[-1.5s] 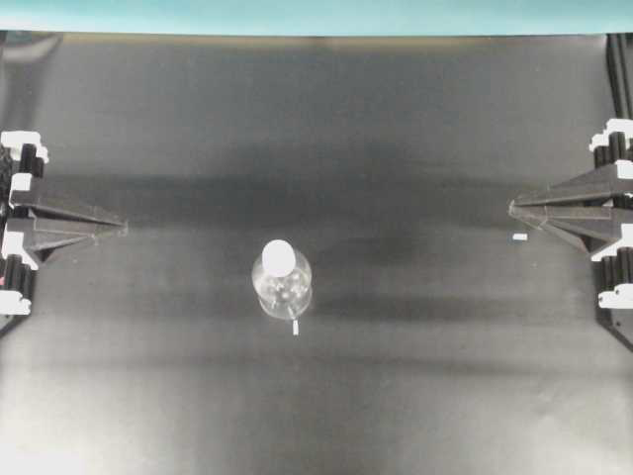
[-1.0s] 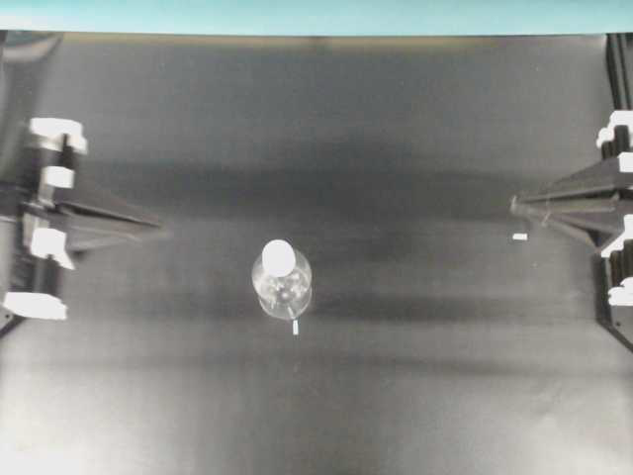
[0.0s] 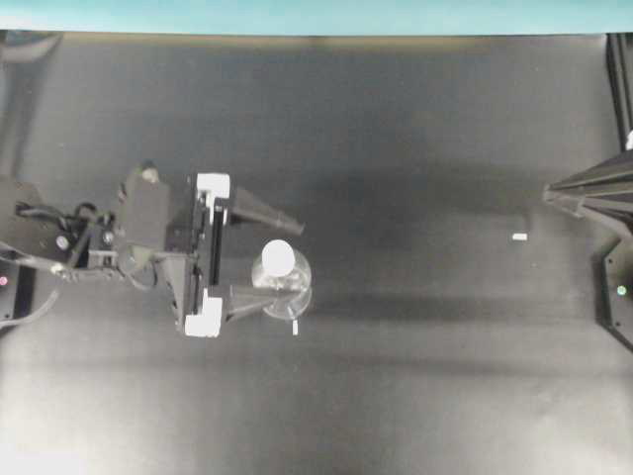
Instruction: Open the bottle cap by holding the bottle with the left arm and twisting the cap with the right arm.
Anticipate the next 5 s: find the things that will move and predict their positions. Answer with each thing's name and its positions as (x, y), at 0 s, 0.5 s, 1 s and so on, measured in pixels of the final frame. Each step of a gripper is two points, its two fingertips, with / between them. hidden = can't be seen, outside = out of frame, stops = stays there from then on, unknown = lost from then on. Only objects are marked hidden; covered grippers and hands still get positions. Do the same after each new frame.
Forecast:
robot's left gripper: (308, 203)/(303, 284) (317, 231)/(312, 303) (318, 243)/(316, 307) (320, 262)/(318, 314) (321, 269)/(318, 321) stops
robot's right gripper: (562, 198)/(561, 190) (551, 200)/(550, 193) (550, 200)/(549, 192) (530, 225)/(530, 219) (469, 277)/(476, 251) (321, 267)/(370, 222) (270, 263)/(333, 232) (265, 273)/(326, 242) (276, 270)/(309, 253) (281, 275)/(306, 248) (307, 279)/(303, 242)

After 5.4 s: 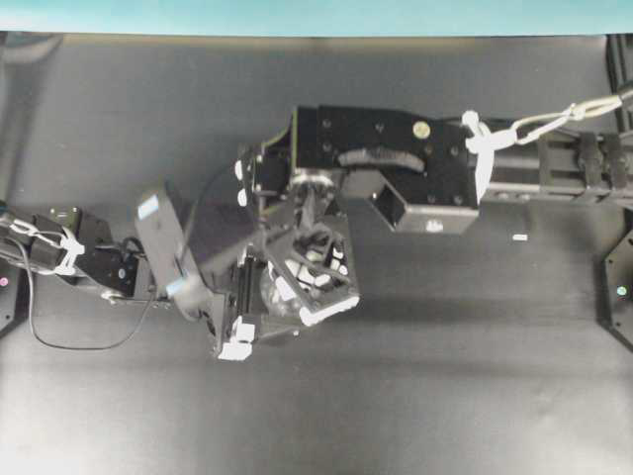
robot's right gripper: (298, 283)/(282, 248) (312, 288)/(294, 254) (319, 305)/(295, 236) (274, 293)/(308, 223) (261, 285)/(326, 246) (266, 283)/(320, 251) (280, 280)/(311, 258) (291, 289)/(304, 254) (301, 290)/(292, 253) (316, 291)/(292, 262) (318, 292)/(296, 261)

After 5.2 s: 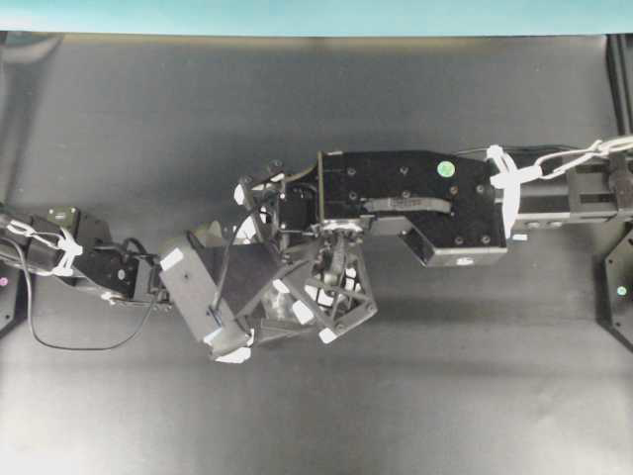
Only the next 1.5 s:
robot's right gripper: (317, 296)/(295, 264) (317, 327)/(282, 259) (292, 299)/(269, 219) (314, 308)/(319, 222)

